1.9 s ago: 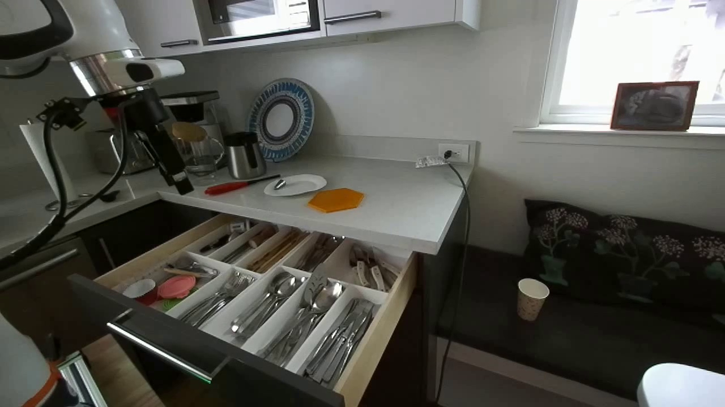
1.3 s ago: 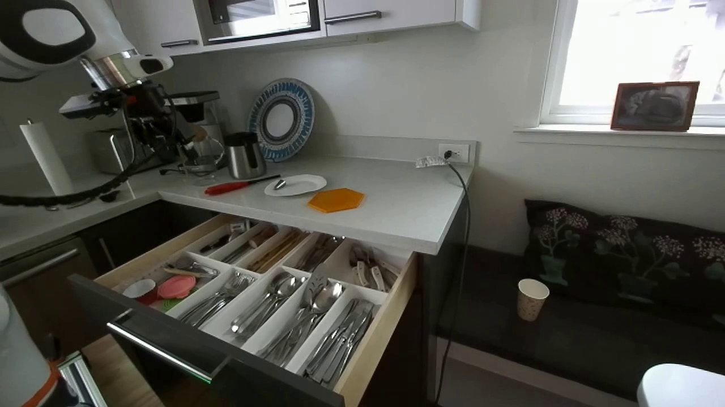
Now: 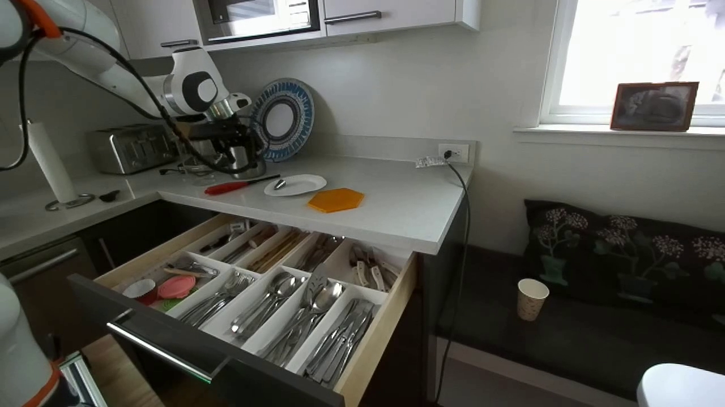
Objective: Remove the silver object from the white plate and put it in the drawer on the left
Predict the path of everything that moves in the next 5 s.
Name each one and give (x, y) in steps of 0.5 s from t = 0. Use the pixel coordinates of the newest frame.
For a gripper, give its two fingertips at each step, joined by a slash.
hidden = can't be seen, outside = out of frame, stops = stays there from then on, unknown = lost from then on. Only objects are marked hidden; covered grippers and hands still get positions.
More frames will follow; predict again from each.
small silver utensil: (280, 184) (280, 184) (280, 184) (280, 184) (280, 184) (280, 184) (279, 185) (278, 185) (278, 185) (263, 181) (246, 178)
gripper: (260, 160)/(236, 162) (262, 159)/(238, 162) (263, 161)/(239, 163) (275, 173)/(254, 171) (284, 179)/(265, 177) (286, 183)/(272, 181) (288, 185)/(278, 184) (286, 186)/(280, 185) (284, 184)/(279, 184) (272, 179)/(266, 179) (250, 179)/(244, 179)

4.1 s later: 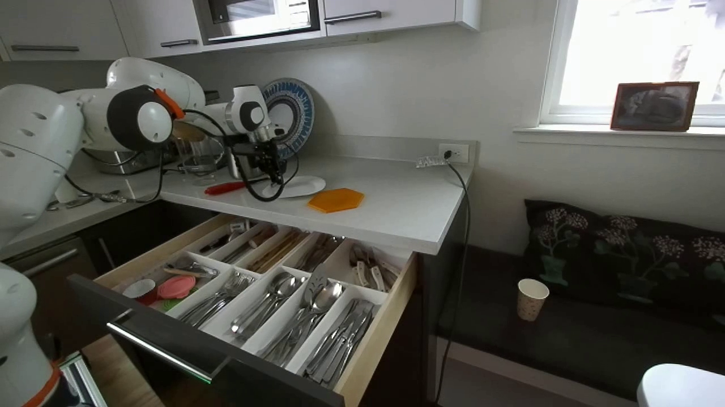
small silver utensil: (276, 183) (259, 180) (242, 179) (230, 189) (218, 199) (209, 209) (209, 221) (210, 233) (217, 236) (224, 235) (225, 238)
gripper: (282, 183)/(277, 183) (267, 179)/(261, 179) (242, 177)/(236, 177) (216, 190)/(209, 191) (215, 208)/(208, 208) (215, 207)/(207, 208) (210, 222)/(203, 222) (211, 234)/(204, 234) (223, 238)/(216, 237) (230, 237)/(224, 237) (232, 237)/(225, 237)

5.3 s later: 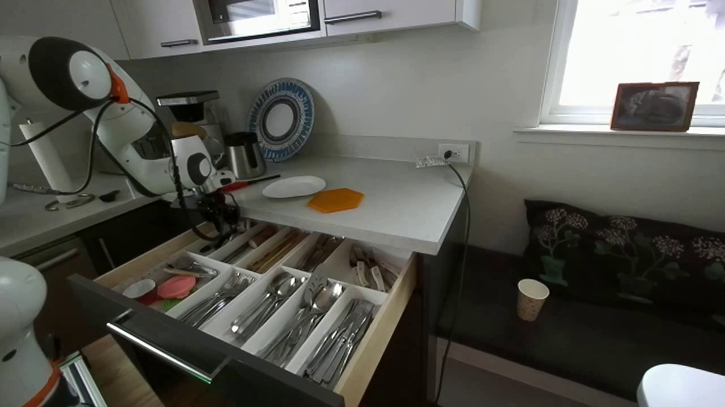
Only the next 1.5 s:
gripper: (235, 231)/(222, 231) (227, 218)/(206, 218) (214, 215)/(191, 215) (223, 198)/(199, 198)

